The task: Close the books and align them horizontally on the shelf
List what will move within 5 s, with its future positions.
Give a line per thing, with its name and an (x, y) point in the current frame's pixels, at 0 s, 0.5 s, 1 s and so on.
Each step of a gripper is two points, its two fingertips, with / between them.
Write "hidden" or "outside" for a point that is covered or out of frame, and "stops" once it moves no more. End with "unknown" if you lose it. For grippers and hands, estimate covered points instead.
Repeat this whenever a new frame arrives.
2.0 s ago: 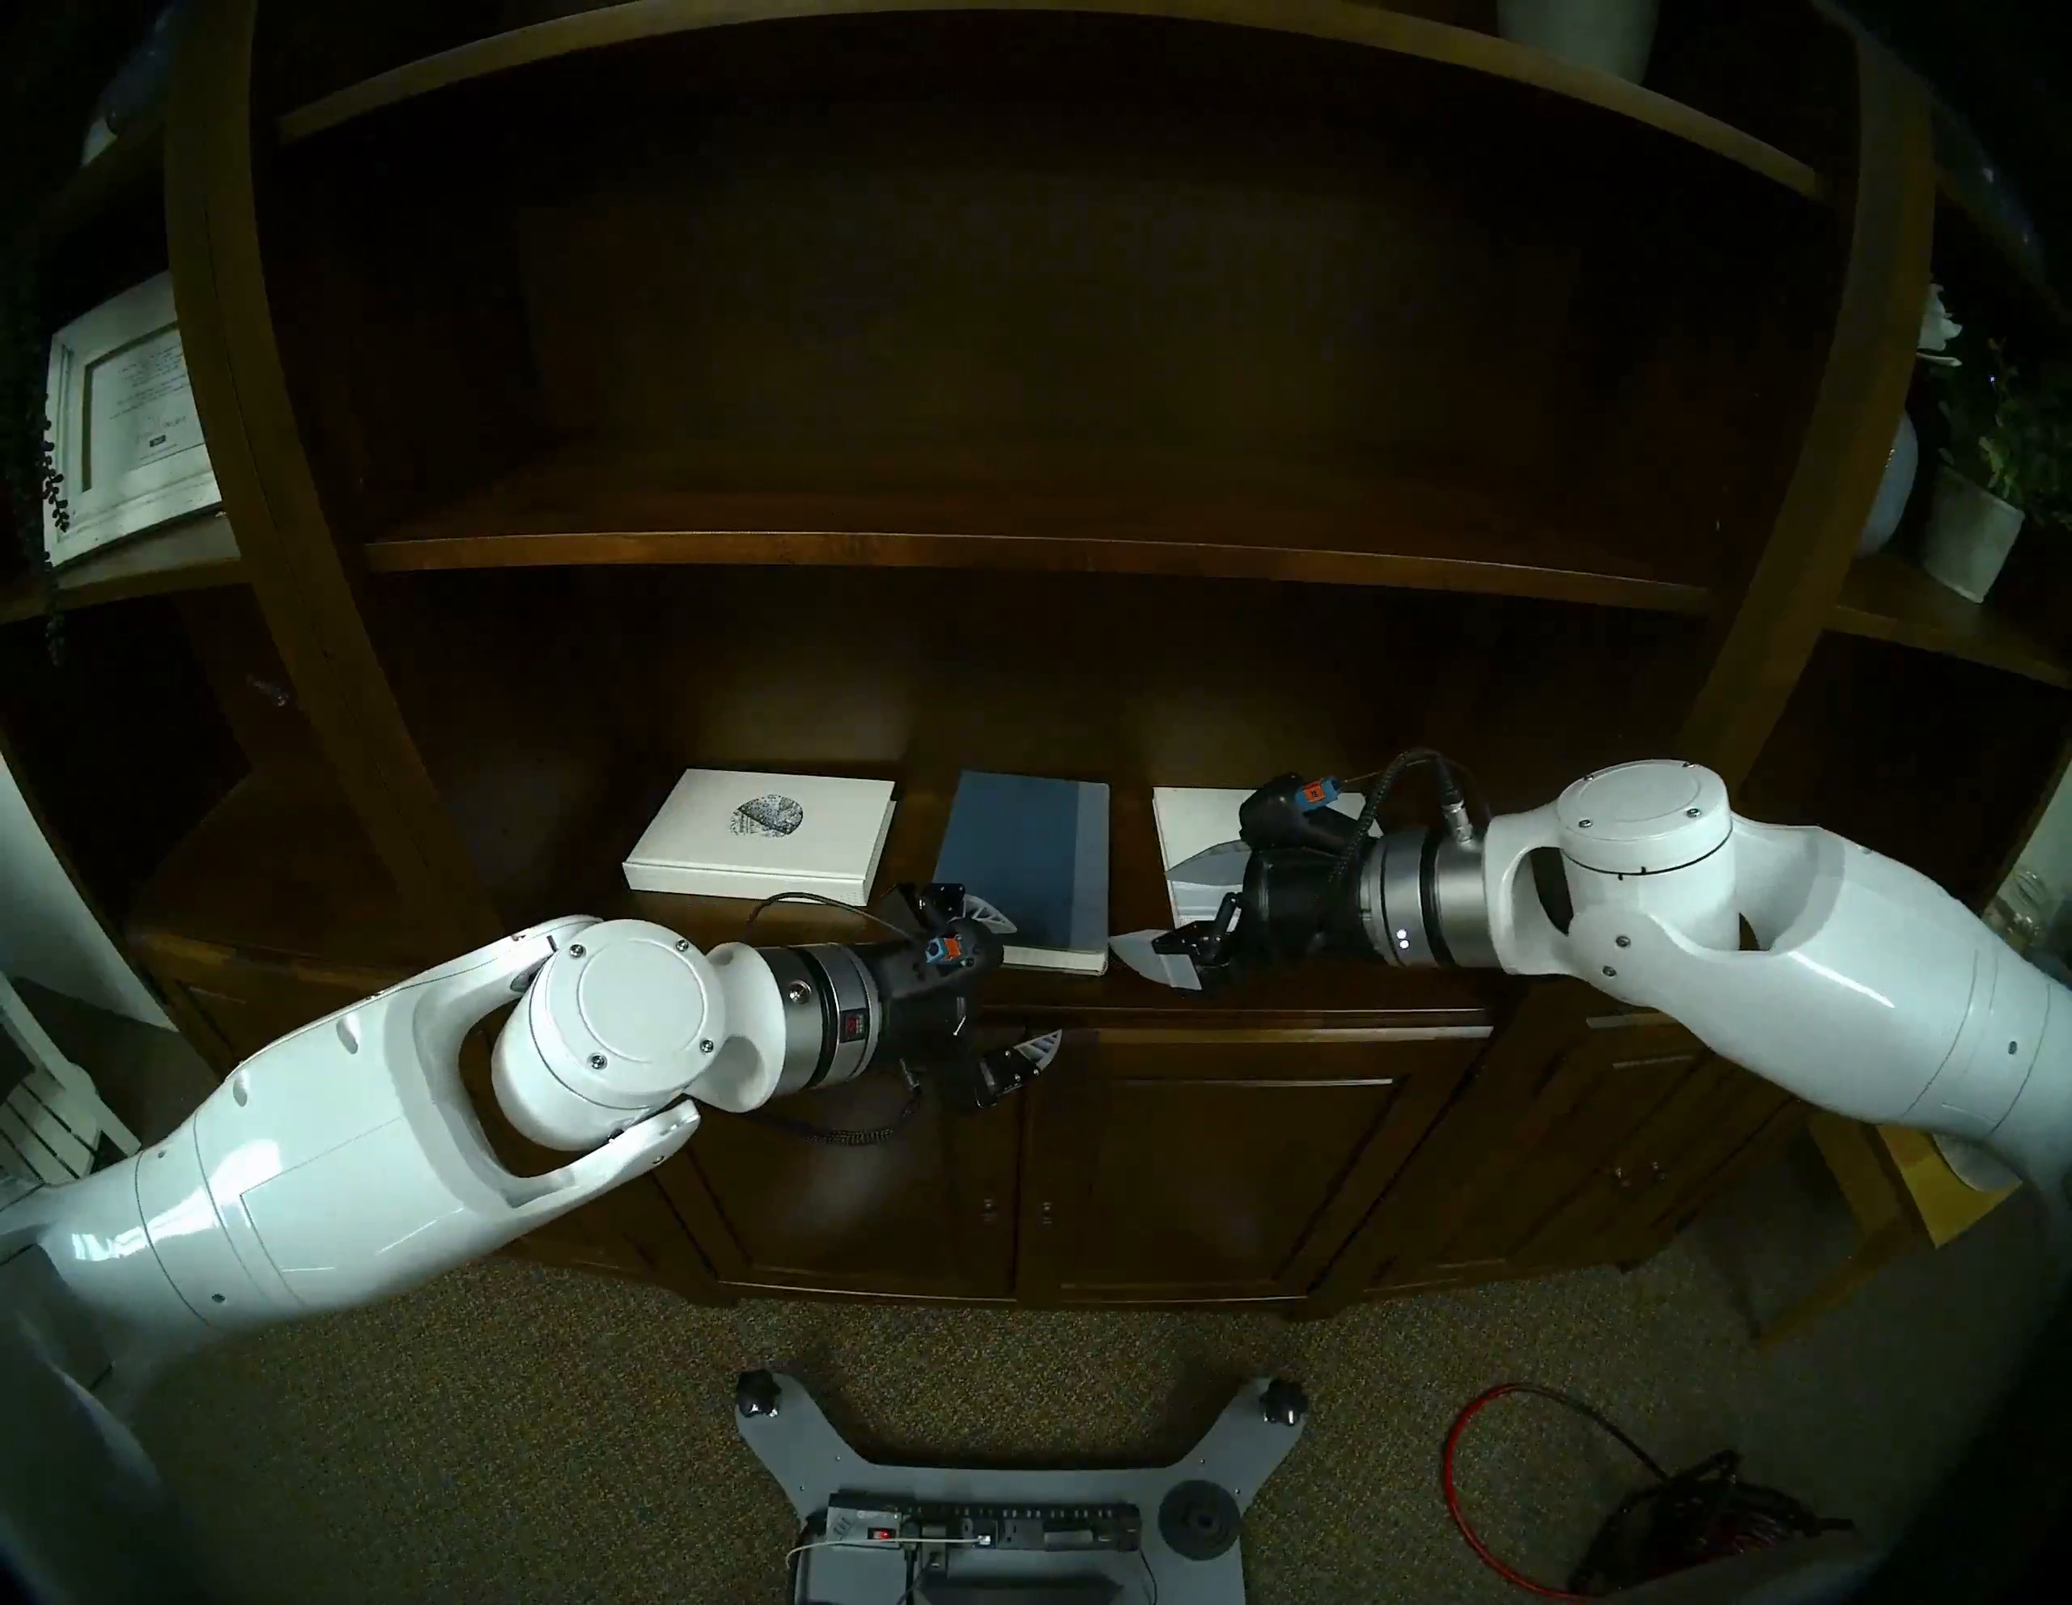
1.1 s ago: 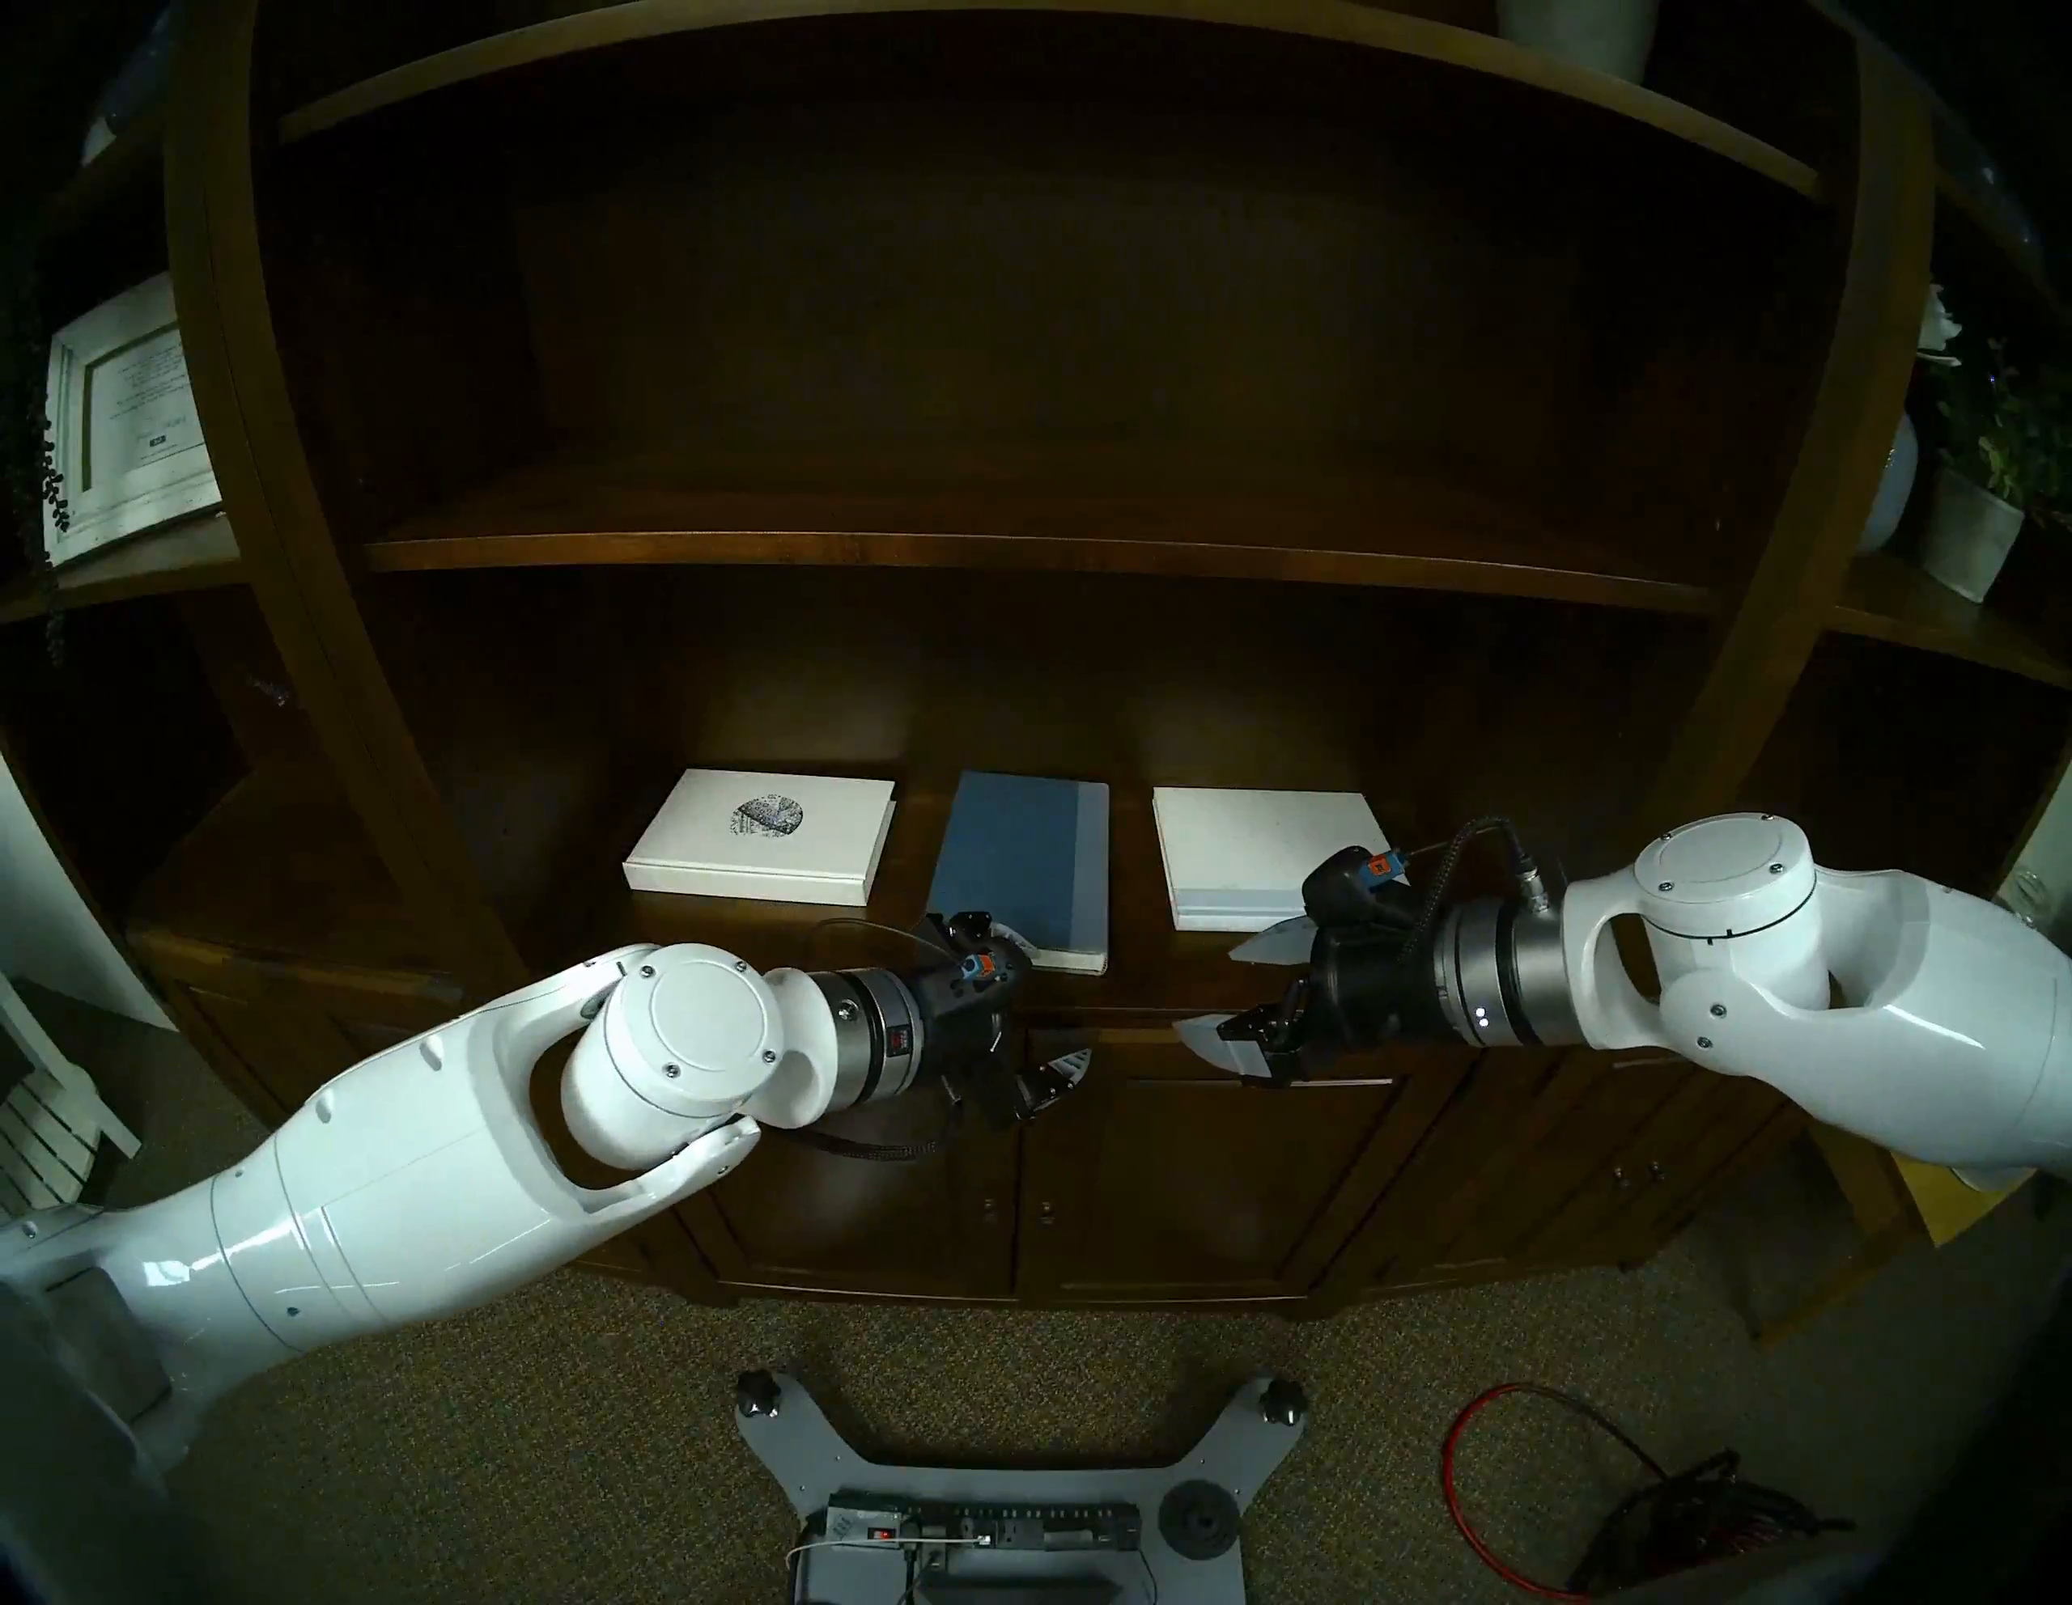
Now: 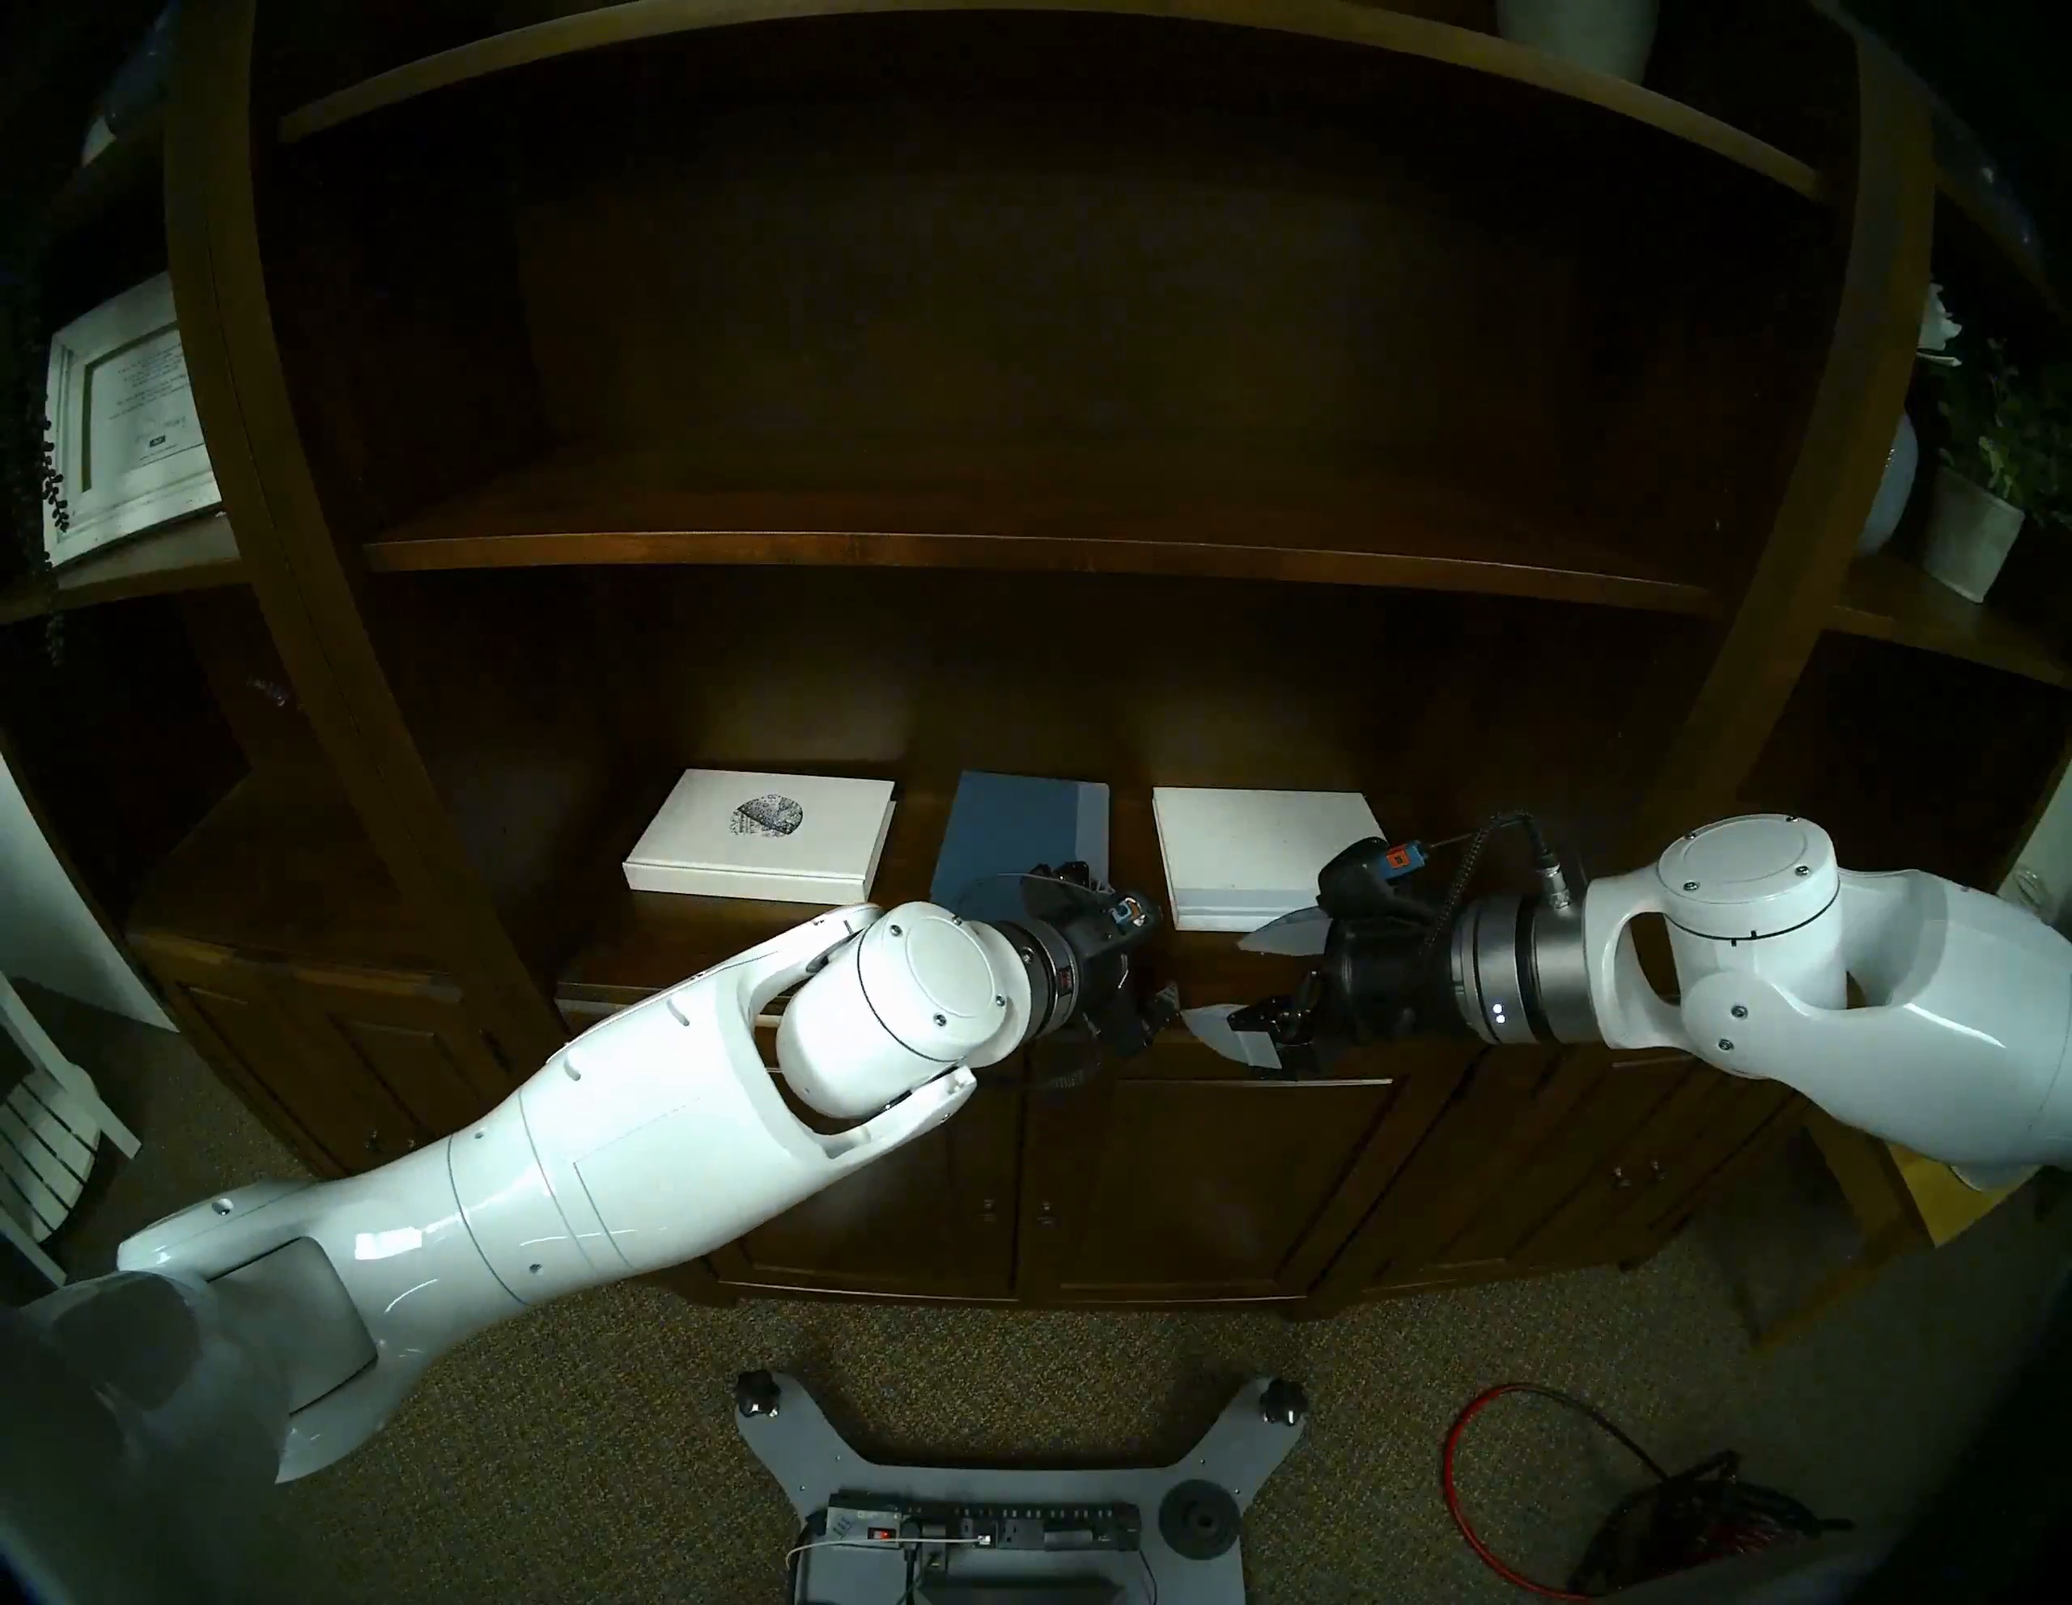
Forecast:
blue hardcover book: (1020, 867) (1020, 867) (1020, 867) (1010, 867) (976, 868) (942, 873) (928, 886) (919, 897) stops
white book with cover illustration: (761, 835) (761, 835) (761, 835) (761, 835) (760, 835) (750, 834) (731, 828) stops
robot's left gripper: (1104, 904)/(1156, 991) (1093, 872)/(1147, 954) (1081, 880)/(1131, 963) (1047, 887)/(1094, 969) (1009, 884)/(1055, 967) (934, 901)/(981, 986) (851, 913)/(899, 998) (789, 932)/(841, 1019) (799, 894)/(861, 978) (800, 871)/(865, 946) (749, 952)/(809, 1012)

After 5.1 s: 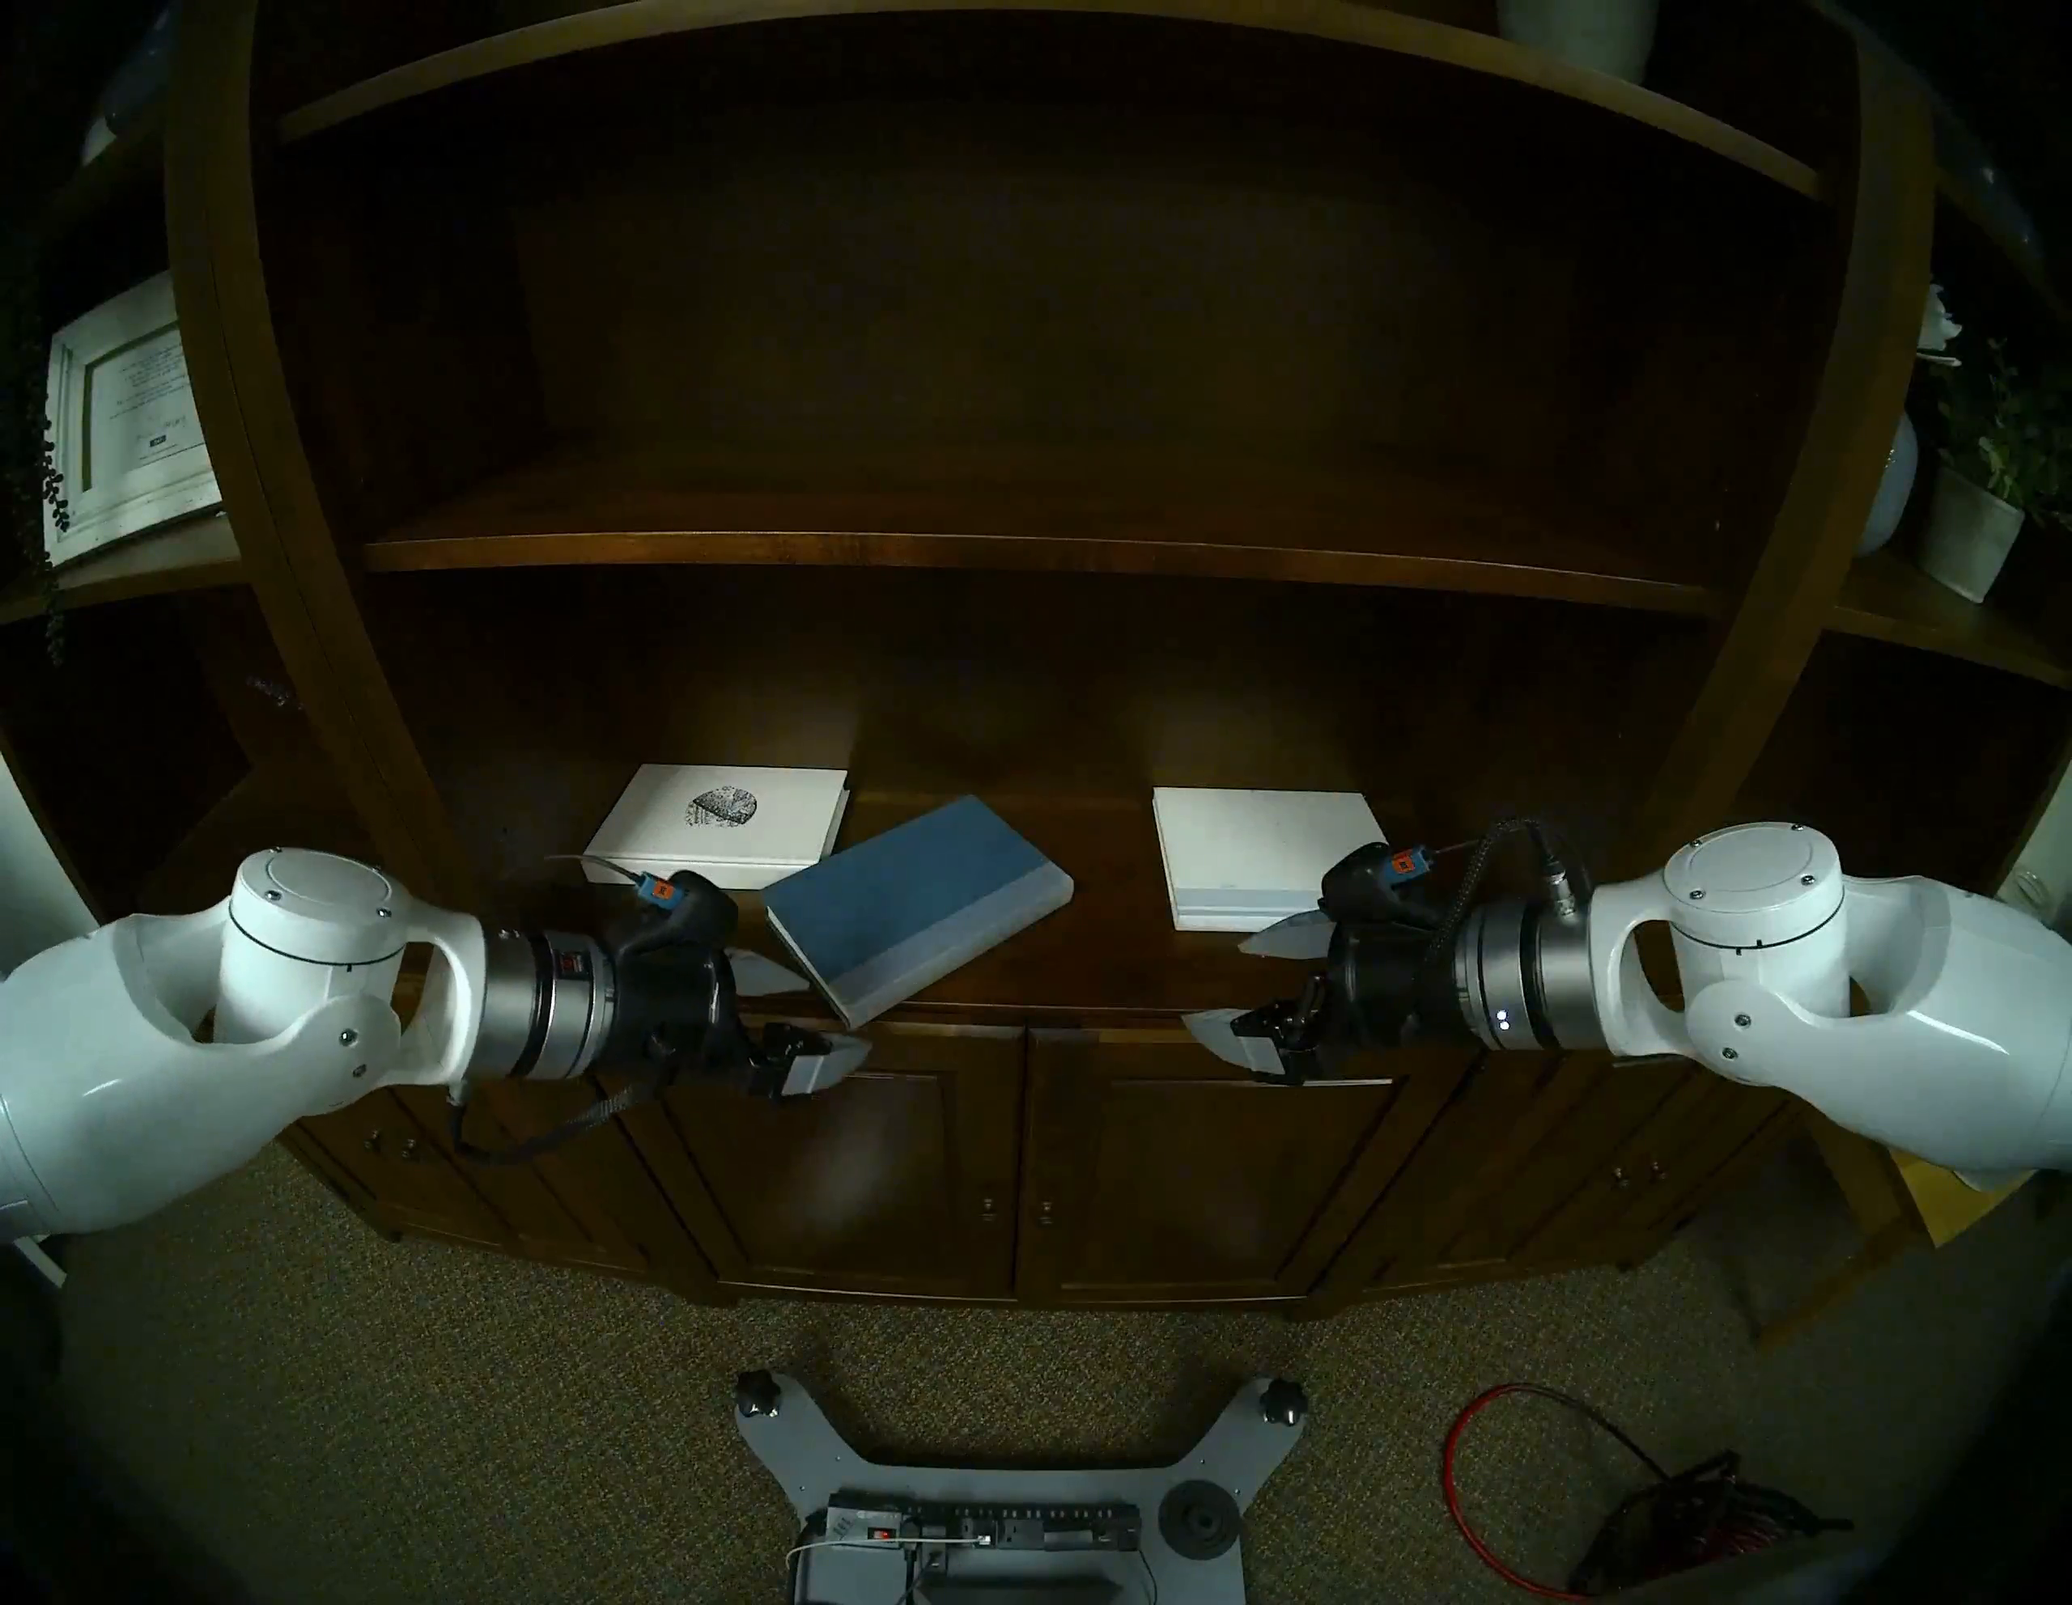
blue hardcover book: (919, 906) (919, 906) (919, 906) (919, 906) (919, 906) (919, 906) (923, 903) (943, 887) (973, 876) (1016, 871) (1037, 858)
robot's left gripper: (764, 983)/(823, 1046) (748, 1034)/(816, 1102) (707, 1004)/(793, 1057) (730, 1033)/(817, 1081) (746, 1026)/(830, 1070) (765, 989)/(849, 1028) (795, 990)/(876, 1027) (828, 956)/(908, 993) (856, 945)/(933, 983) (899, 935)/(971, 977) (891, 904)/(961, 941)

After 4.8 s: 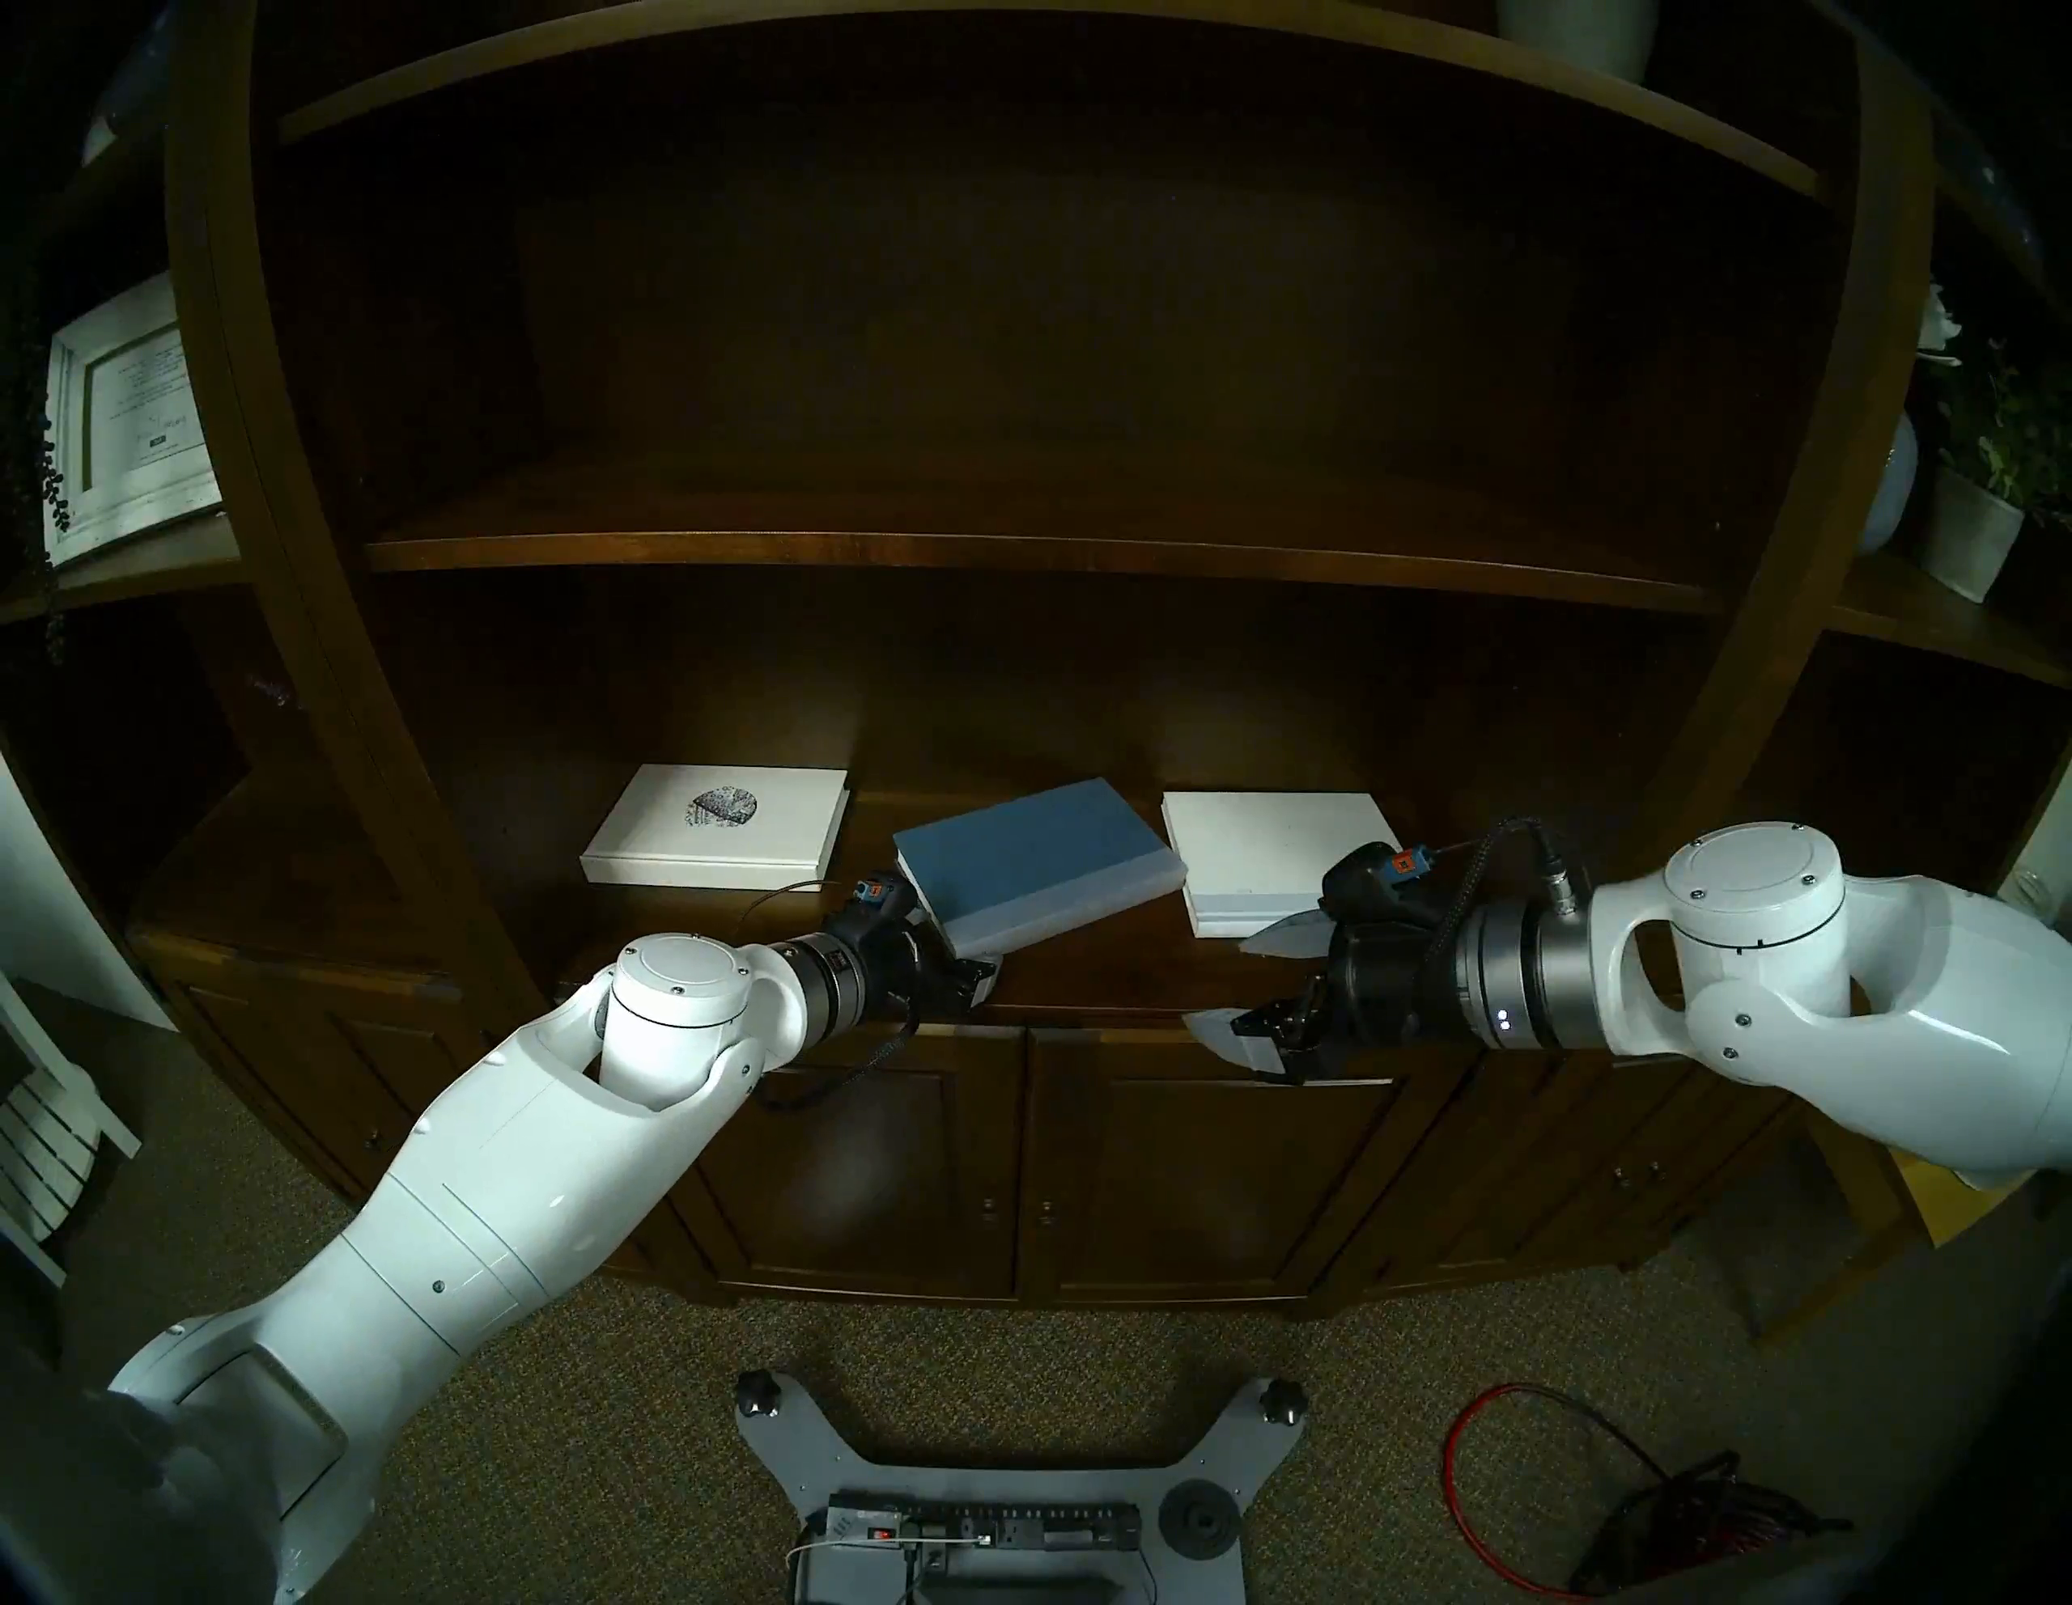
robot's left gripper: (903, 920)/(973, 960) (876, 867)/(947, 902) (900, 805)/(974, 845) (969, 838)/(1042, 887) (974, 939)/(1052, 990) (934, 958)/(1020, 991) (922, 935)/(1006, 957) (932, 900)/(1012, 922) (941, 894)/(1019, 917) (943, 889)/(1023, 915) (826, 850)/(909, 875)

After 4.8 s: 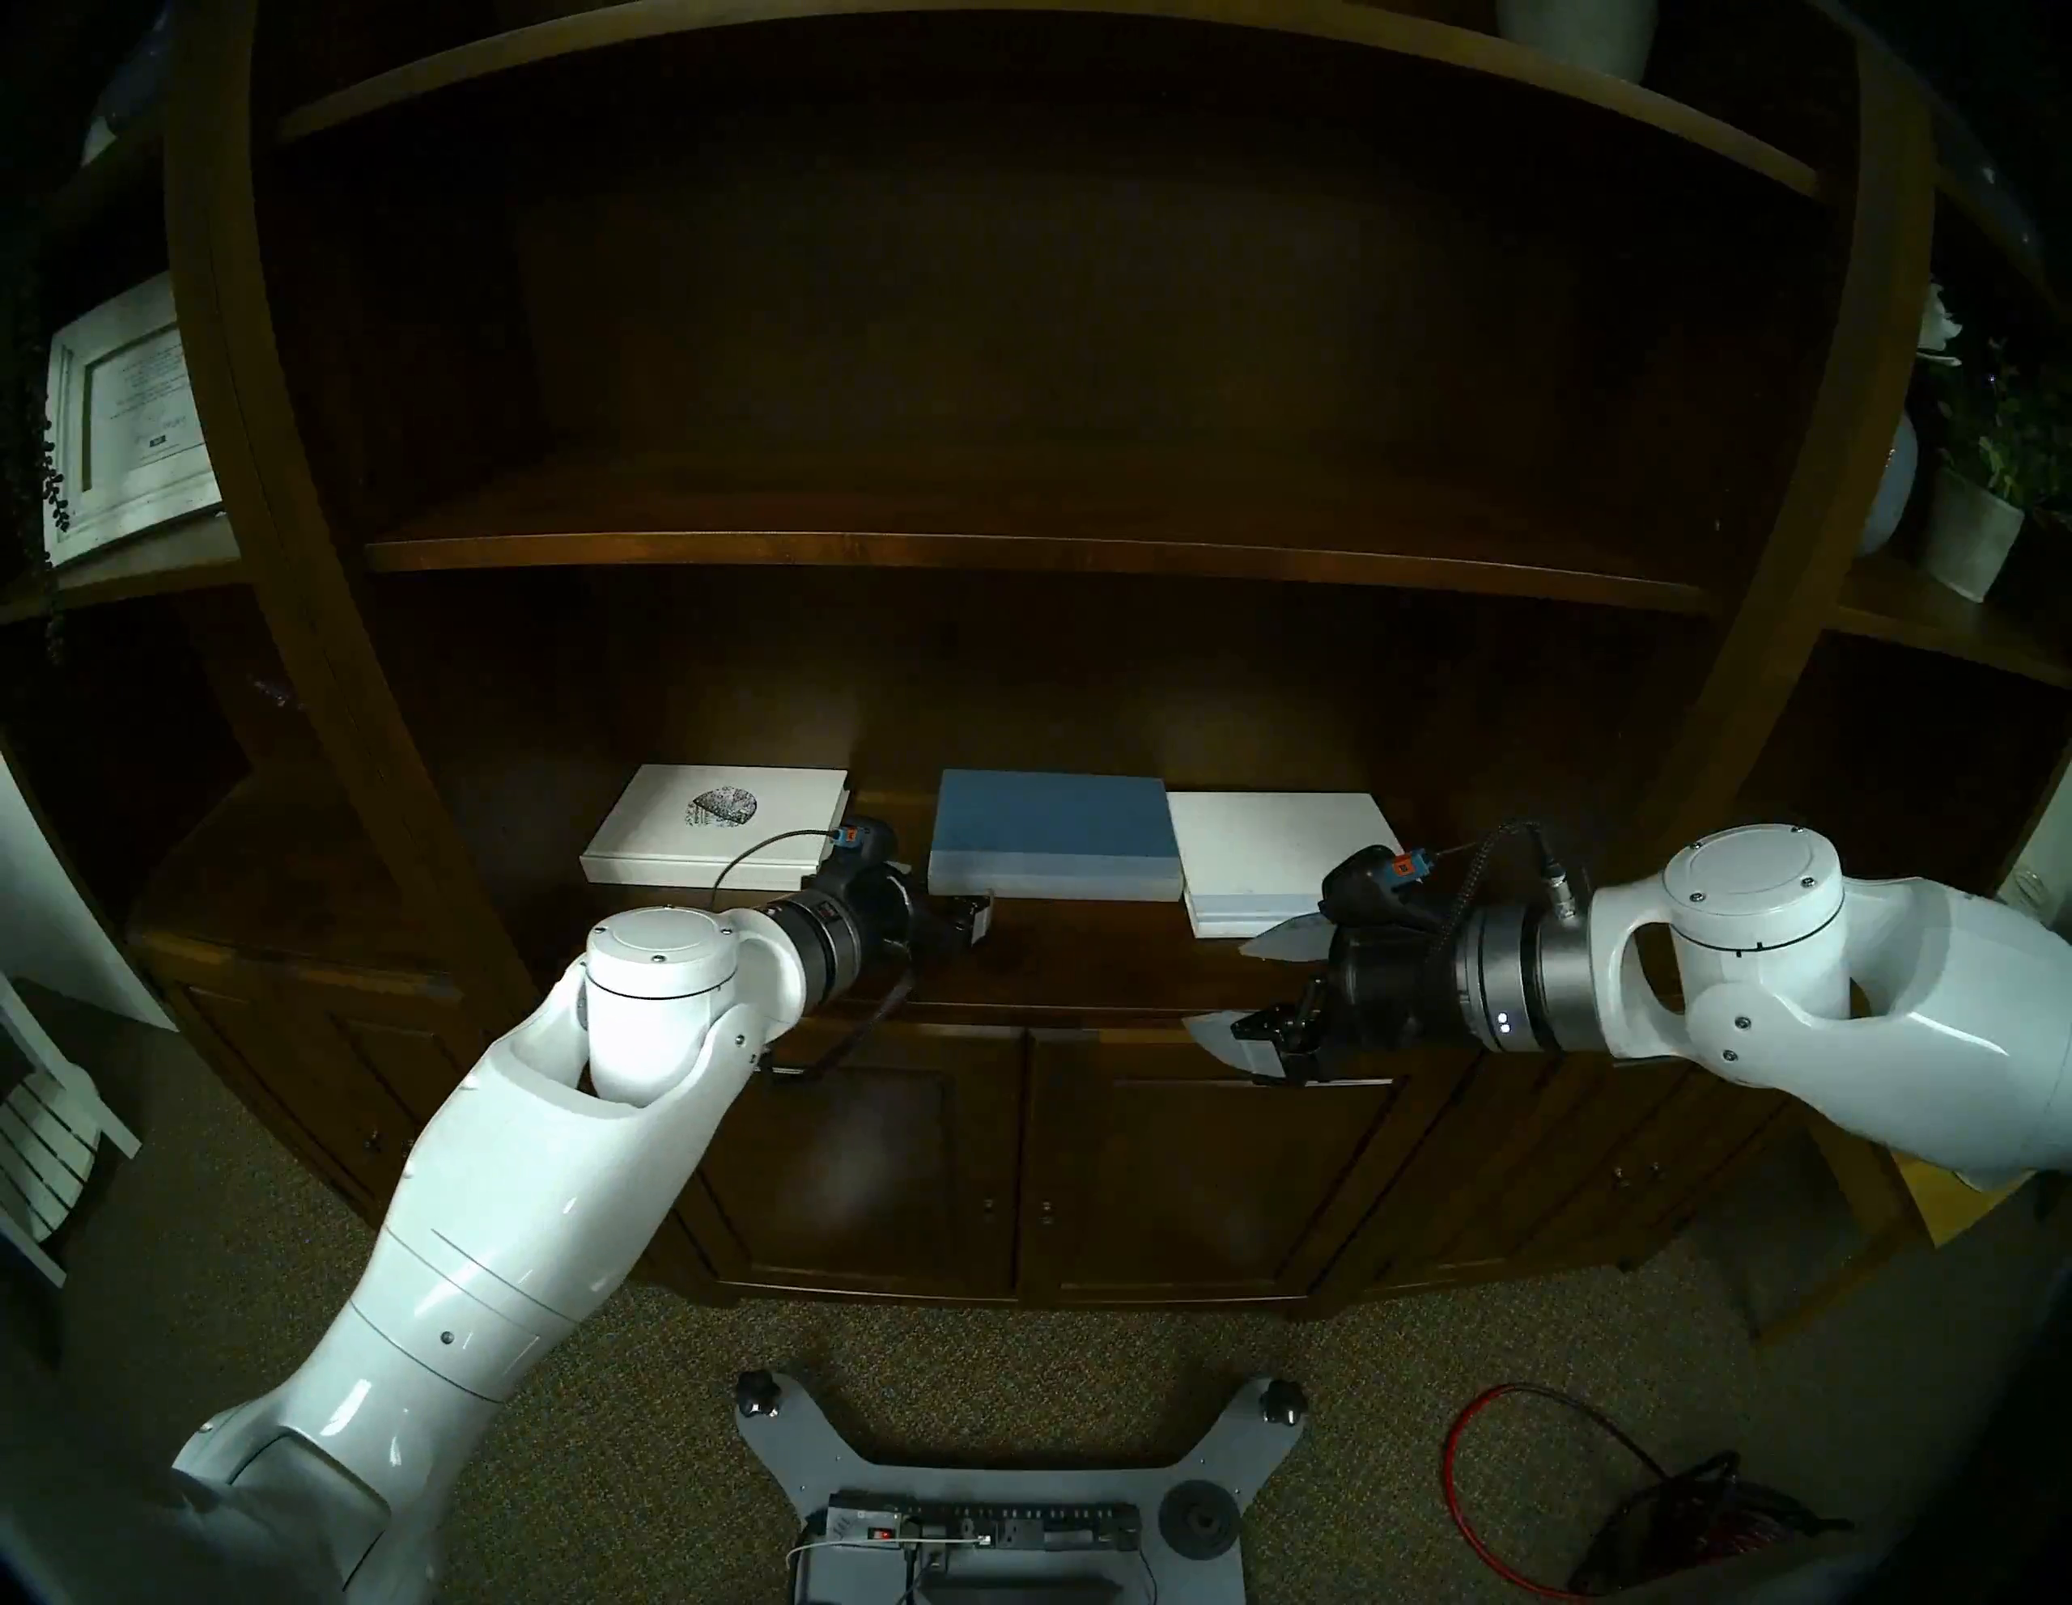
robot's left gripper: (882, 872)/(962, 898) (757, 833)/(842, 857) (718, 872)/(798, 903) (688, 924)/(761, 963) (709, 929)/(786, 964) stops
robot's right gripper: (1291, 951)/(1241, 1022) (1291, 951)/(1241, 1022) (1291, 950)/(1241, 1021) (1291, 947)/(1241, 1018) (1291, 947)/(1241, 1018) (1292, 948)/(1233, 1004) (1278, 935)/(1208, 970) (1278, 943)/(1200, 963) (1291, 942)/(1208, 957) (1292, 927)/(1207, 941) (1287, 917)/(1203, 931)

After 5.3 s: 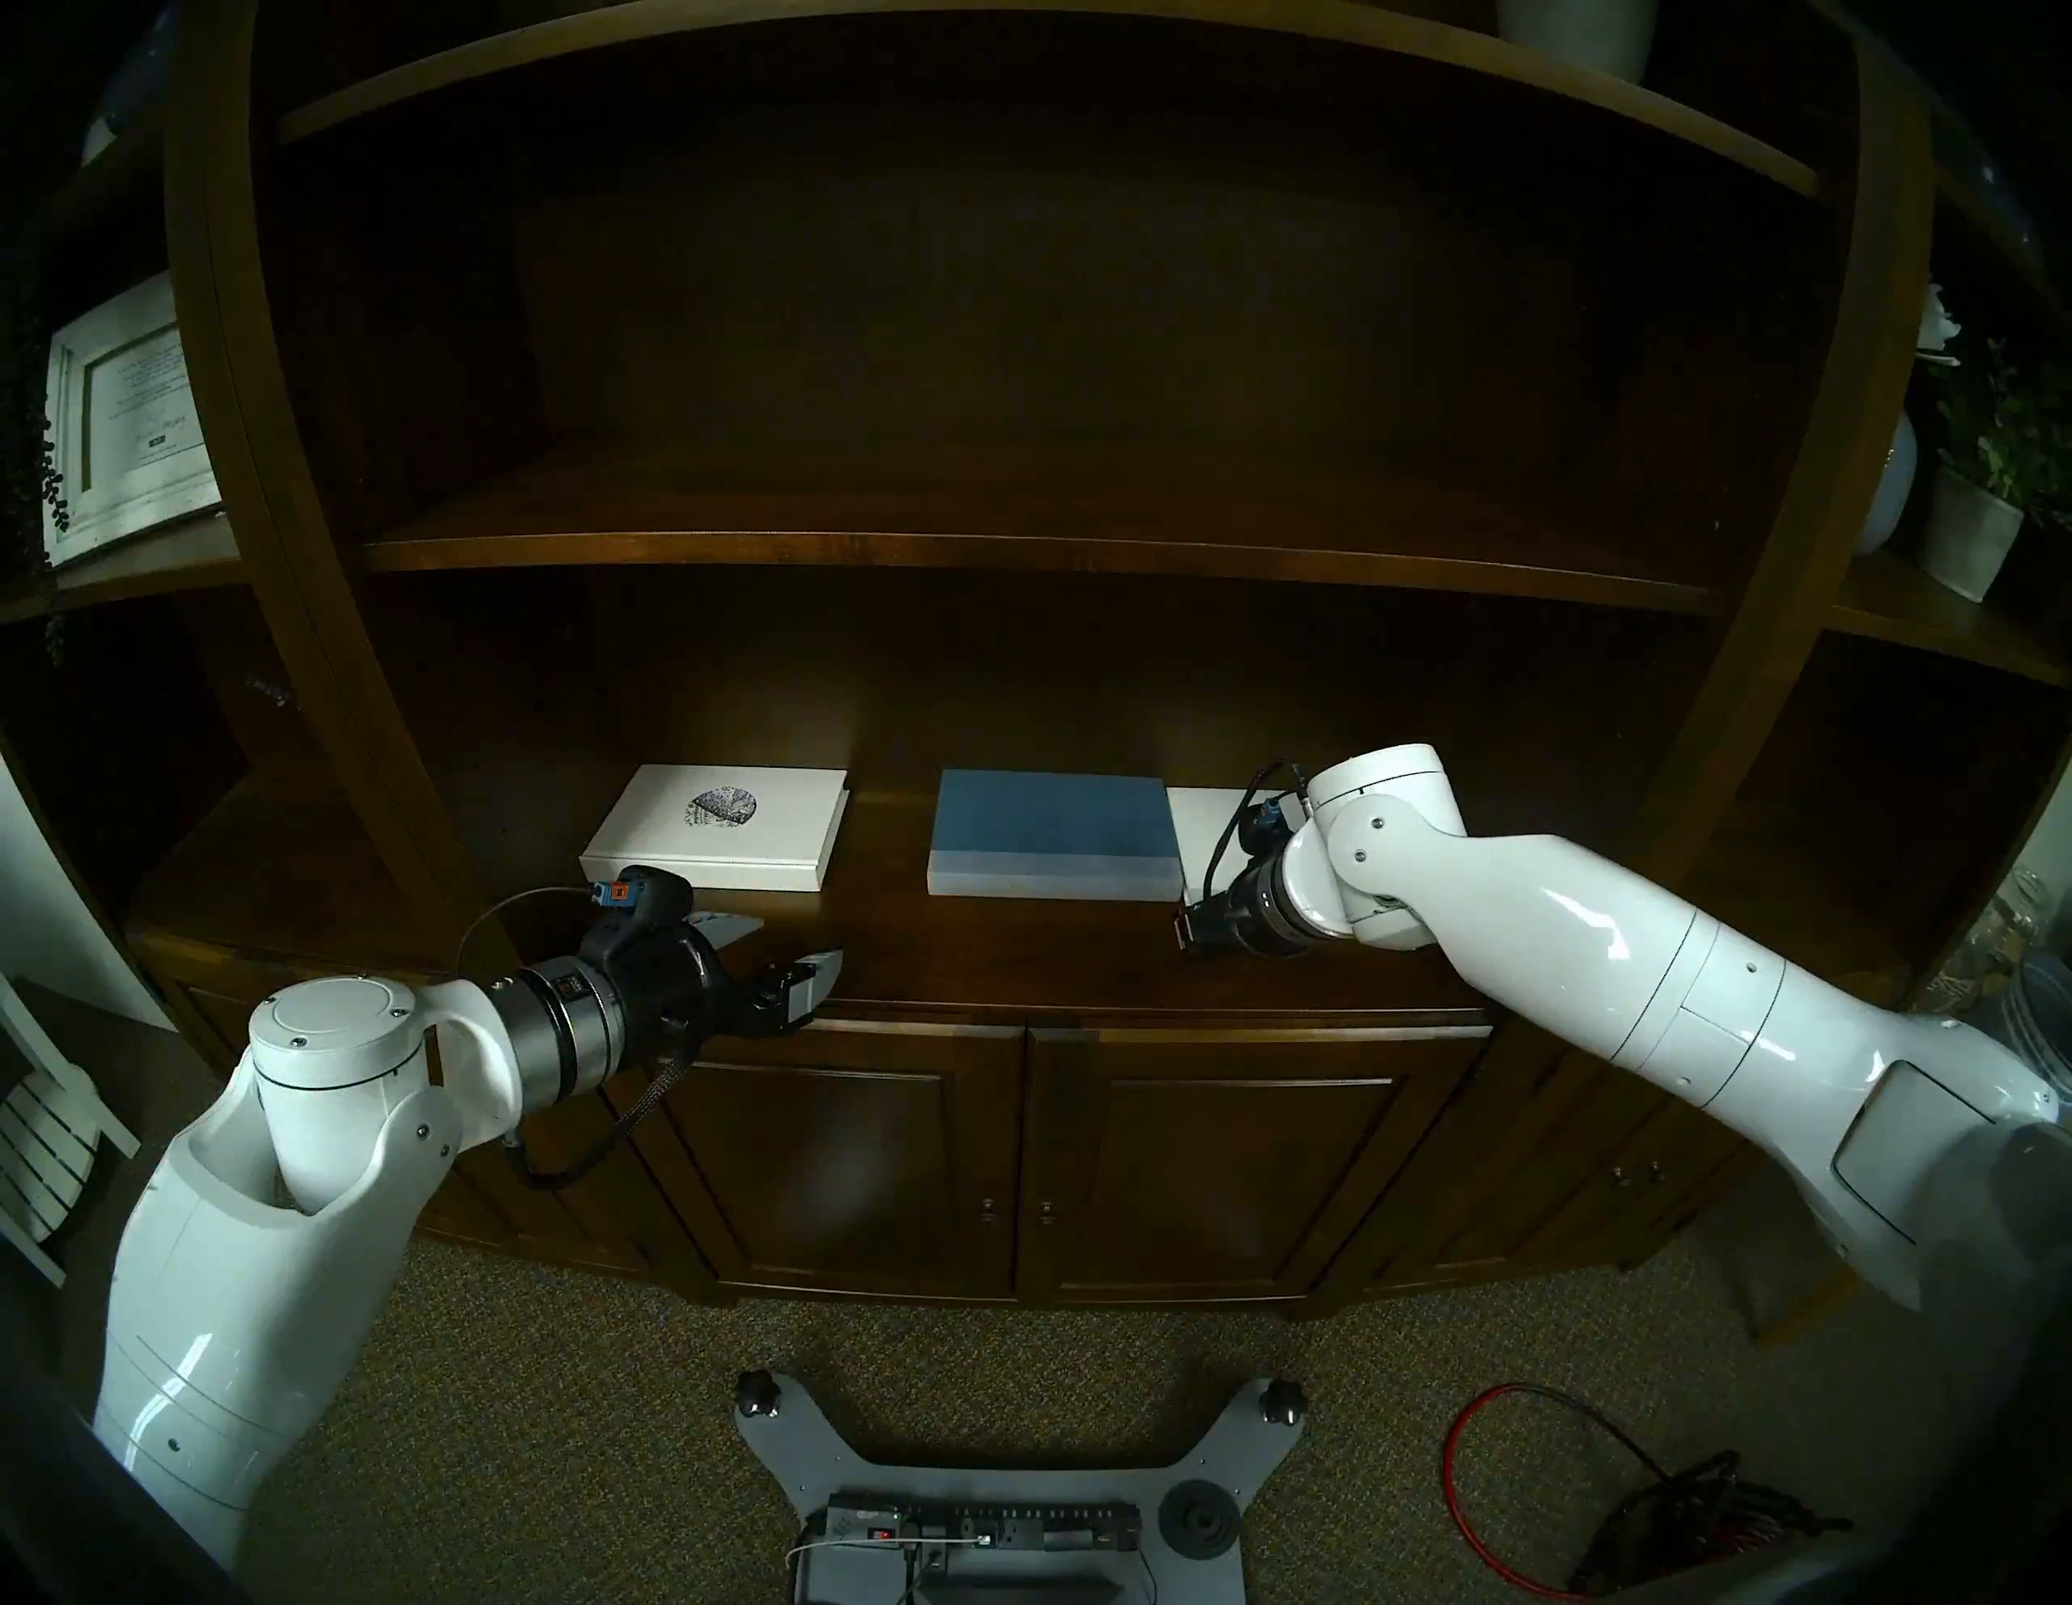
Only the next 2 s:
robot's right gripper: (1285, 918)/(1200, 932) (1268, 882)/(1181, 900) (1257, 831)/(1164, 862) (1275, 844)/(1179, 890) (1311, 856)/(1210, 913)

